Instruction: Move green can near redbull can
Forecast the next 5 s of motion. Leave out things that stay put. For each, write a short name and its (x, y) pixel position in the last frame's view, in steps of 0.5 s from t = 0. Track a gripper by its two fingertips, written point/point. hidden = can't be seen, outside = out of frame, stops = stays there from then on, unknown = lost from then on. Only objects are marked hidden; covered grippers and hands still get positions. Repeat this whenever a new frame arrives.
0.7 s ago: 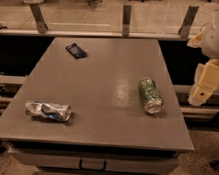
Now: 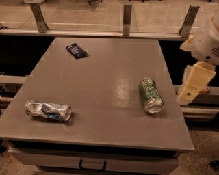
green can: (151, 95) (151, 95) (151, 95) (151, 95) (146, 96) (142, 95) (141, 88) (132, 87) (111, 86) (93, 85) (85, 88)
robot gripper: (180, 102)/(181, 47) (162, 100)/(178, 57) (145, 99)/(169, 67) (131, 103)/(156, 76) (129, 101)/(148, 83) (129, 96)/(144, 86) (128, 90)/(142, 79) (119, 90)/(134, 78) (98, 88)/(112, 77) (79, 87)/(94, 76) (71, 89)/(89, 79)

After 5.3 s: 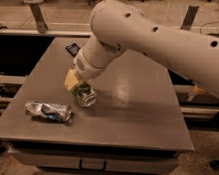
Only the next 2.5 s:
green can: (82, 90) (80, 93) (78, 95) (77, 96) stops
robot gripper: (68, 90)/(88, 81) (67, 92)/(87, 84) (63, 93)/(86, 86) (64, 88)/(88, 82) (65, 83)/(90, 78) (66, 79)/(91, 76)

